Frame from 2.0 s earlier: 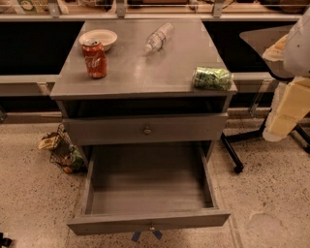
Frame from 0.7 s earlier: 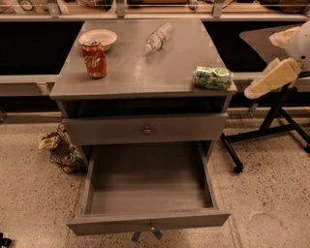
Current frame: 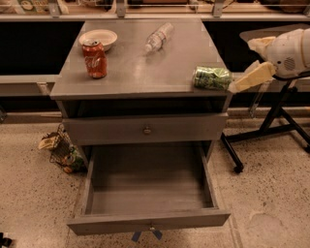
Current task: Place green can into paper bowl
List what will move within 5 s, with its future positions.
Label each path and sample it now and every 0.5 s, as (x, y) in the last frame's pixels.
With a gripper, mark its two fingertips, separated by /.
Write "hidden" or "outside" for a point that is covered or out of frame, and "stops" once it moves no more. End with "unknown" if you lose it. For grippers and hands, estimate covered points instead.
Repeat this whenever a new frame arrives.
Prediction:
green can: (213, 78) (213, 78) (213, 78) (212, 78) (211, 78) (209, 68) (207, 45) (193, 29) (169, 23) (169, 21) (155, 22)
robot gripper: (231, 89)/(249, 44) (225, 89)/(241, 48) (217, 90)/(231, 52) (212, 90)/(223, 58) (207, 85)/(214, 67) (206, 74)/(213, 56) (204, 50)/(211, 32) (188, 33)/(195, 19) (162, 25)/(170, 13) (161, 23)/(170, 12) (147, 23)/(157, 12)

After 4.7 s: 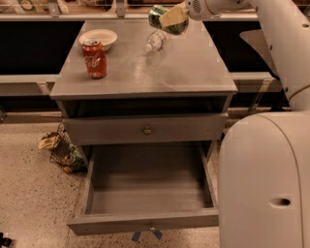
green can: (169, 20) (148, 23) (133, 21) (121, 18) (109, 15) (105, 17) (100, 19) (99, 23) (100, 25) (101, 27) (100, 30)
robot gripper: (161, 21)/(170, 10) (140, 24)/(151, 13) (125, 22)/(137, 13) (114, 18)/(125, 10) (102, 15)/(113, 8) (97, 17)/(109, 10) (93, 19)/(104, 13) (91, 23)/(103, 16) (92, 24)/(104, 15) (95, 21)/(108, 13) (106, 13)/(120, 7)

